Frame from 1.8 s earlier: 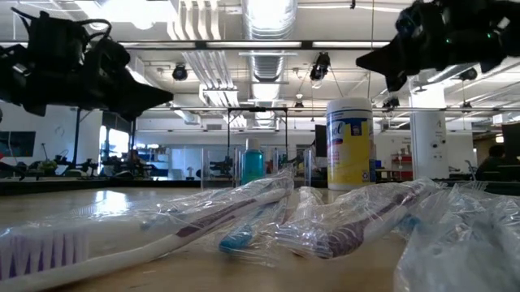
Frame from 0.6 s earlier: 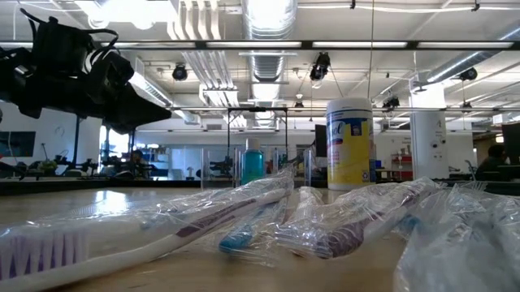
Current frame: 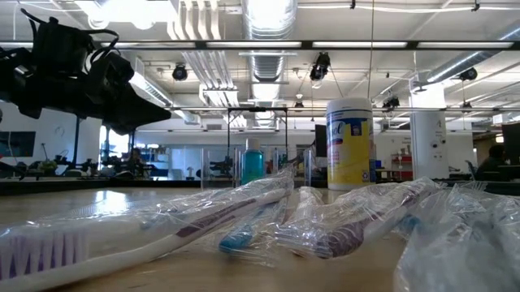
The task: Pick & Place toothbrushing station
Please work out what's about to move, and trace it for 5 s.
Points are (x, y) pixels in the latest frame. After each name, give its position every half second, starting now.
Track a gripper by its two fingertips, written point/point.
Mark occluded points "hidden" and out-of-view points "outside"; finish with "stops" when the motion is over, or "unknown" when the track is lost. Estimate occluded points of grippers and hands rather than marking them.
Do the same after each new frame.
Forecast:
teal mouthwash bottle: hidden hidden hidden hidden hidden hidden (517, 71) (432, 59) (321, 50) (281, 75) (276, 90)
robot's left gripper: (172, 115)/(172, 115) (172, 114)/(172, 114) (172, 115)/(172, 114) (172, 115)/(172, 114) (171, 119)/(171, 119) (170, 121)/(170, 120) (170, 121)/(170, 120) (171, 121)/(170, 120) (171, 121)/(170, 120) (170, 124)/(169, 124) (167, 130)/(167, 130)
robot's right gripper: outside outside outside outside outside outside outside (434, 17)/(428, 20) (326, 32)/(324, 34) (293, 59)/(287, 58) (284, 83)/(280, 83)

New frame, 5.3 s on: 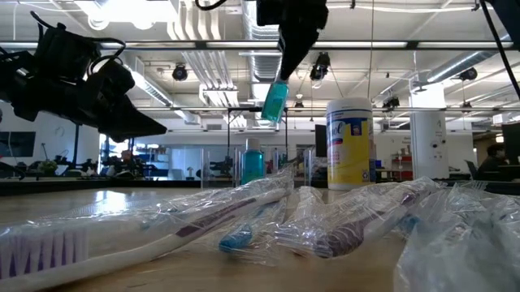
teal mouthwash bottle: (276, 97) (275, 98) (272, 97) (274, 100) (274, 109) (275, 128) (276, 146) (277, 156) (274, 162) stops
robot's left gripper: (167, 131)/(167, 130) (168, 130)/(167, 129) (168, 129)/(168, 128) (168, 127)/(168, 127) (168, 128)/(168, 127) (169, 128)/(169, 127) (169, 127)/(169, 126) (169, 127)/(169, 126) (169, 127)/(169, 126) (168, 131)/(168, 130) (178, 106)/(178, 105)
robot's right gripper: (283, 79)/(282, 81) (280, 79)/(283, 82) (276, 77)/(281, 81) (275, 81)/(283, 84) (273, 93)/(281, 96) (269, 109)/(277, 111) (274, 126)/(282, 127) (270, 130)/(281, 132) (267, 120)/(283, 124) outside outside

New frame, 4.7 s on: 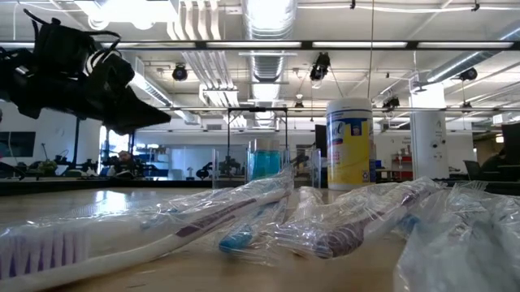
robot's left gripper: (172, 117)/(172, 117) (179, 105)/(178, 104) (179, 105)/(179, 104) (179, 103)/(179, 103) (183, 91)/(183, 91) (182, 89)/(181, 88) (183, 81)/(183, 80) (182, 80)/(182, 79) (180, 80)/(179, 79) (177, 81)/(177, 81) (176, 86)/(175, 85)
robot's right gripper: outside outside outside (372, 28)/(372, 28) (366, 62)/(366, 62) (393, 4)/(393, 4) outside outside outside outside outside

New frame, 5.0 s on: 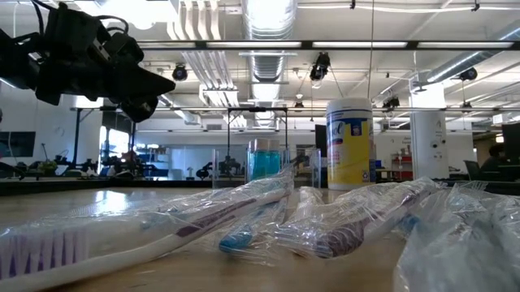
teal mouthwash bottle: hidden hidden hidden hidden hidden hidden hidden hidden (440, 79) (305, 49) (253, 43)
wrapped purple toothbrush: (370, 219) (370, 219) (362, 218) (335, 214) stops
toothbrush in crinkled wrapper: (461, 243) (461, 243) (452, 244) (435, 245) stops
robot's left gripper: (176, 86)/(175, 85) (176, 86)/(175, 85) (177, 84)/(176, 83) (176, 87)/(175, 86) (174, 89)/(174, 88) (173, 88)/(173, 87) (174, 88)/(173, 86) (174, 87)/(173, 86) (178, 84)/(177, 83) (184, 79)/(184, 78) (178, 71)/(177, 69)
robot's right gripper: outside outside outside outside outside outside outside outside (441, 71)/(443, 75) (295, 53)/(297, 55) (244, 27)/(246, 28)

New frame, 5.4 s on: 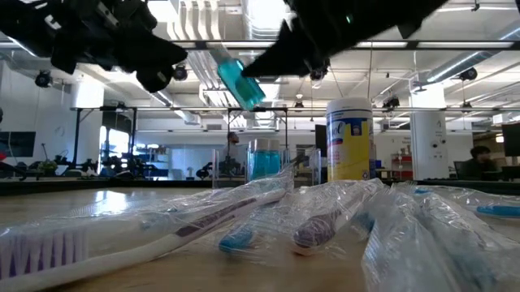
teal mouthwash bottle: (237, 78) (237, 190) (237, 190) (237, 190) (237, 190) (231, 190) (223, 190) (213, 187) (203, 185) (198, 187) (198, 191)
robot's left gripper: (188, 54)/(186, 51) (206, 67)/(204, 56) (204, 52)/(204, 47) (171, 48)/(170, 44) (163, 31)/(162, 28) (158, 29)/(156, 25) (158, 29)/(155, 26) (157, 35)/(155, 32) stops
robot's right gripper: (244, 73)/(245, 74) (267, 100)/(267, 100) (276, 123)/(276, 124) (255, 144)/(263, 150) (225, 182)/(243, 183) (227, 201)/(245, 202) (230, 203)/(243, 202) (221, 198)/(234, 197) (219, 193)/(225, 192) (214, 181)/(217, 181) (216, 179)/(216, 179)

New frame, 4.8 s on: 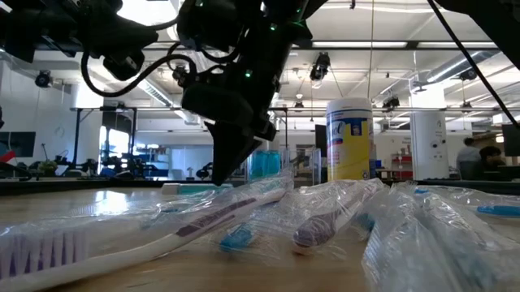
robot's right gripper: (217, 181)/(217, 181) (199, 156)/(199, 155) (208, 166)/(202, 159) (212, 187)/(207, 182) (212, 201)/(207, 196) (205, 191)/(205, 191) (185, 159)/(185, 159) (174, 160)/(174, 160) (193, 189)/(193, 189) (192, 199)/(192, 199) (196, 196)/(196, 196)

